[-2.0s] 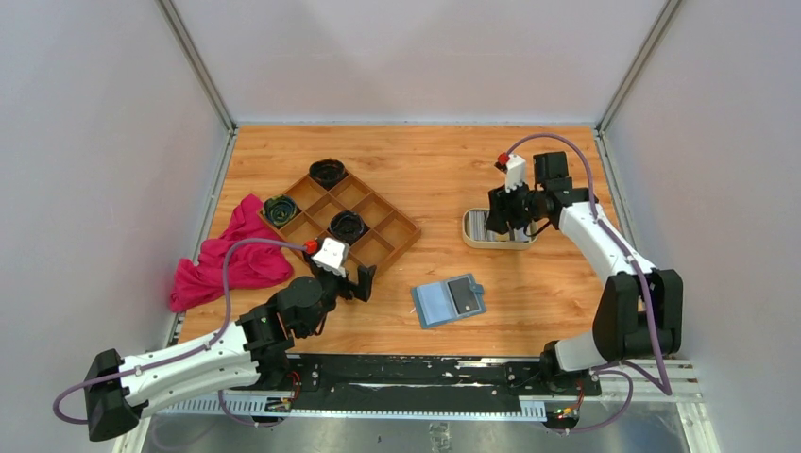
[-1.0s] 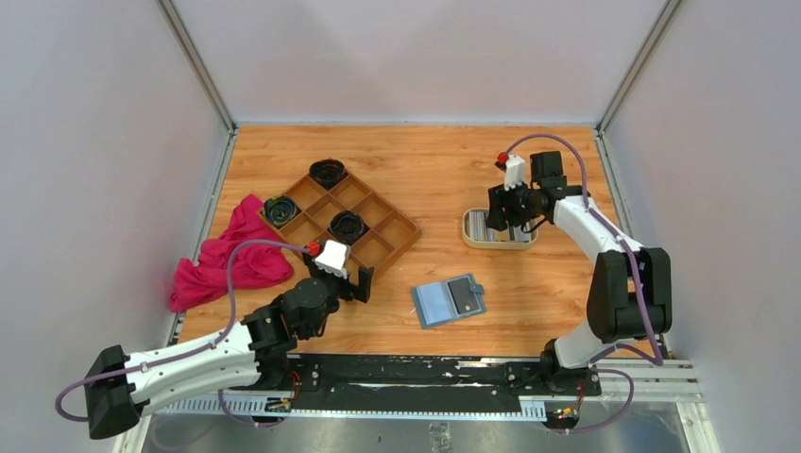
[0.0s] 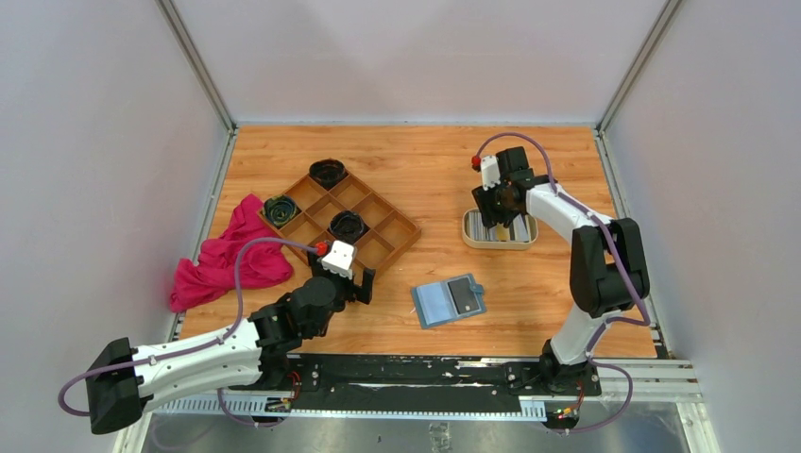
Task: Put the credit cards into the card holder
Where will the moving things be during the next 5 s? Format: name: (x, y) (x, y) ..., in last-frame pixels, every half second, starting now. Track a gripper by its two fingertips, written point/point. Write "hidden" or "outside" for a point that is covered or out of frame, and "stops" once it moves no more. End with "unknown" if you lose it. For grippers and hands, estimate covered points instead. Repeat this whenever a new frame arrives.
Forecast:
gold credit card: (504, 228) (505, 227) (507, 226) (507, 226) (502, 226) (497, 225) (498, 225) (489, 225) (484, 224) stops
robot's left gripper: (339, 255)/(374, 268) (339, 254)/(374, 268) (339, 255)/(374, 268) (339, 254)/(374, 268) (339, 254)/(374, 267) (339, 254)/(374, 267) (361, 249)/(393, 264) (417, 245)/(442, 260) (407, 255)/(431, 270) (396, 261)/(420, 275) (394, 266)/(417, 278)
robot's right gripper: (484, 223)/(496, 217) (493, 218)/(503, 213) (505, 215)/(516, 211) (509, 225)/(522, 223) (502, 227)/(513, 226) (495, 226)/(506, 226) (493, 228)/(502, 228) (484, 229)/(499, 228) (482, 229)/(493, 227) (489, 224)/(491, 223) (492, 222)/(492, 222)

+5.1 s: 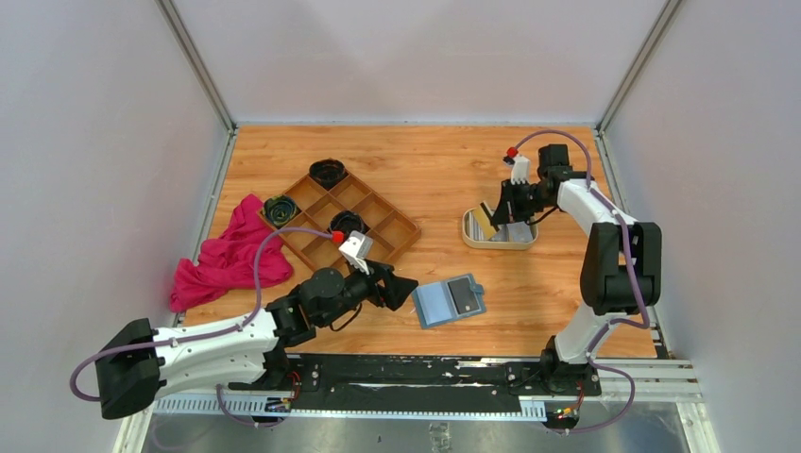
gold credit card: (484, 219) (487, 217) (482, 219) (474, 218) (465, 223) (455, 233) (445, 254) (436, 297) (446, 306) (455, 308) (458, 301)
robot's left gripper: (394, 268)/(417, 280) (395, 267)/(418, 278) (411, 263)/(431, 271) (432, 243)/(449, 249) (448, 231)/(461, 235) (456, 228)/(456, 228) (440, 257)/(440, 257) (429, 302)/(429, 302) (441, 309)/(441, 309) (448, 311)/(448, 311) (430, 284)/(443, 316)
robot's right gripper: (492, 222)/(492, 222) (495, 220)/(495, 220) (489, 222)/(489, 222) (483, 220)/(483, 220) (471, 227)/(471, 227) (465, 233)/(465, 233) (473, 267)/(468, 246) (478, 312)/(467, 277) (467, 322)/(457, 301) (457, 315)/(454, 310) (459, 305)/(459, 305)

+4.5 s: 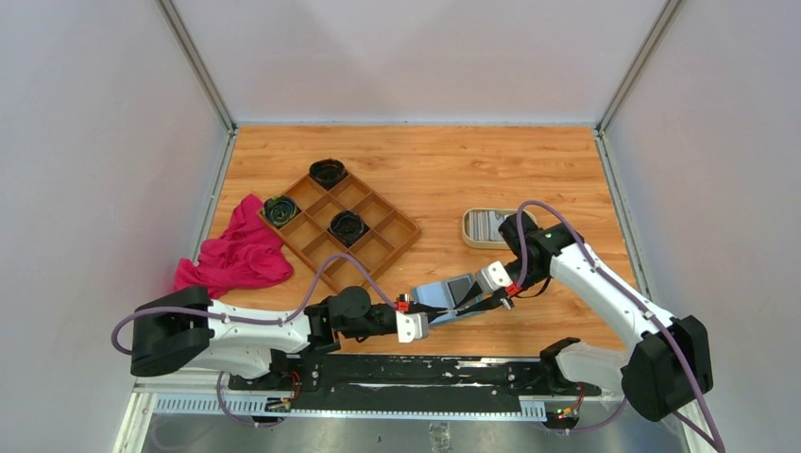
gold credit card: (456, 308) (458, 300) (459, 293) stops
robot's left gripper: (448, 311)/(448, 311) (427, 281)/(441, 315) (400, 280)/(422, 299) (413, 291)/(428, 298) (425, 294)/(436, 299) (426, 299)/(433, 302) (424, 302)/(428, 304) (423, 303)/(427, 304) (424, 303)/(427, 304) (425, 303)/(428, 304) (421, 296)/(432, 299)
robot's right gripper: (456, 314)/(454, 311) (459, 303)/(459, 303) (465, 285)/(465, 285) stops

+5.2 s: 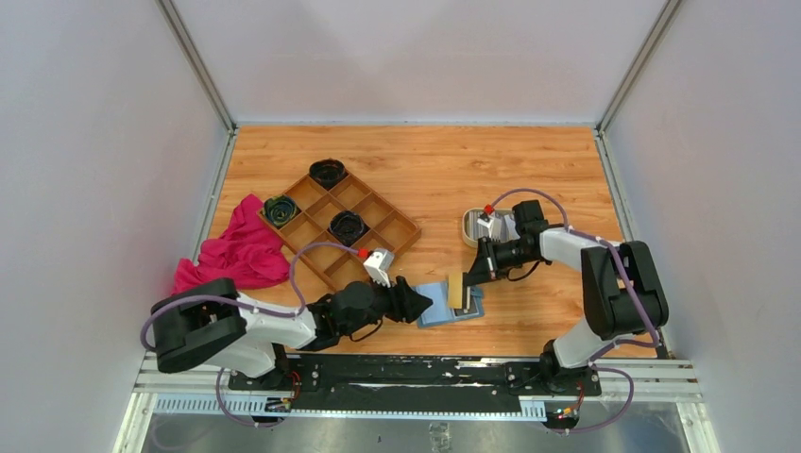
robot's left gripper: (417, 294)/(432, 299) (416, 284)/(430, 301) (428, 284)/(435, 317) (433, 280)/(439, 322) (443, 284)/(450, 313) (443, 287)/(449, 308) (447, 300)/(448, 300) (435, 276)/(441, 290) (421, 288)/(429, 294) (426, 295)/(431, 297) (425, 303)/(426, 303)

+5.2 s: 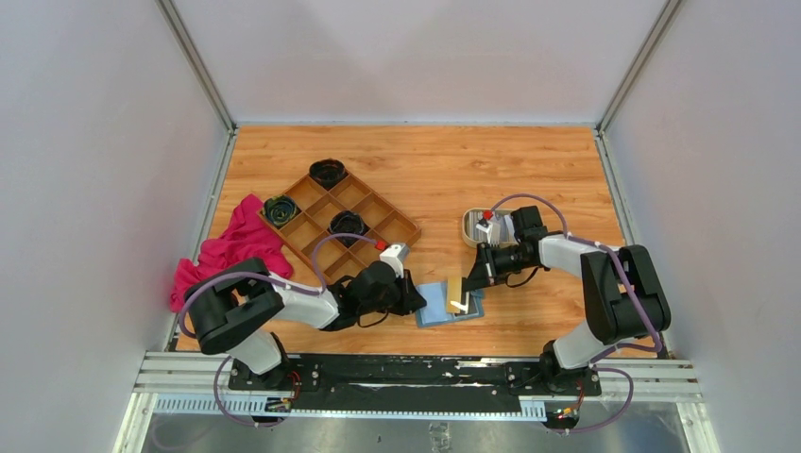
gold credit card: (457, 295) (456, 297) (453, 295) (451, 300) (449, 304) (445, 305) (442, 305) (442, 305) (442, 305) (442, 305) hidden
robot's left gripper: (425, 301)/(426, 302) (425, 301)/(426, 301) (426, 301)/(427, 301) (426, 301)/(427, 301) (428, 301)/(428, 301) (427, 301)/(429, 302) (421, 293)/(428, 295) (416, 290)/(428, 296) (383, 285)/(416, 298) (400, 290)/(434, 302) (415, 297)/(449, 308)
robot's right gripper: (463, 288)/(463, 288) (461, 290)/(461, 290) (459, 288)/(459, 288) (457, 294)/(457, 294) (455, 298)/(455, 298) (449, 298)/(449, 298) stops

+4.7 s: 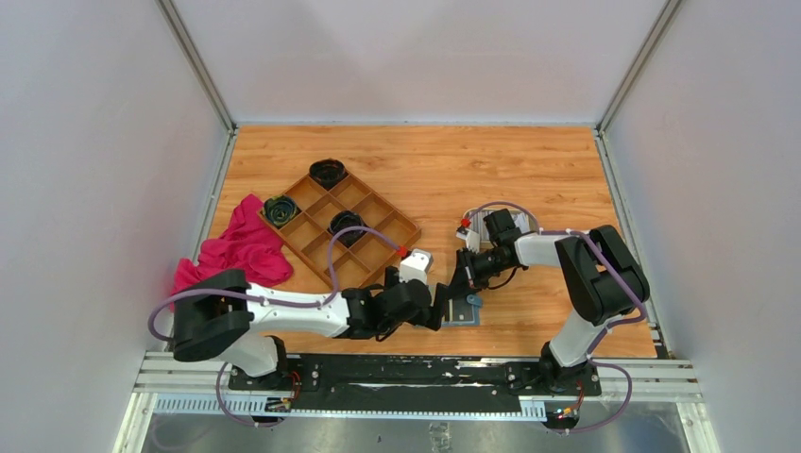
robot's left gripper: (410, 296)/(444, 308) (420, 295)/(456, 305) (419, 295)/(454, 305) (422, 298)/(450, 304) (420, 298)/(448, 304) (416, 300)/(445, 306) (417, 304)/(447, 315) (415, 303)/(446, 318) (408, 296)/(437, 316) (384, 282)/(415, 298) (382, 282)/(412, 296)
robot's right gripper: (446, 297)/(446, 297) (446, 297)/(446, 297) (445, 296)/(446, 297) (445, 296)/(446, 296) (443, 292)/(448, 292) (445, 283)/(450, 282) (452, 280)/(455, 275) (456, 280)/(459, 274) (461, 279)/(462, 268) (462, 288)/(458, 276) (461, 287)/(459, 283)

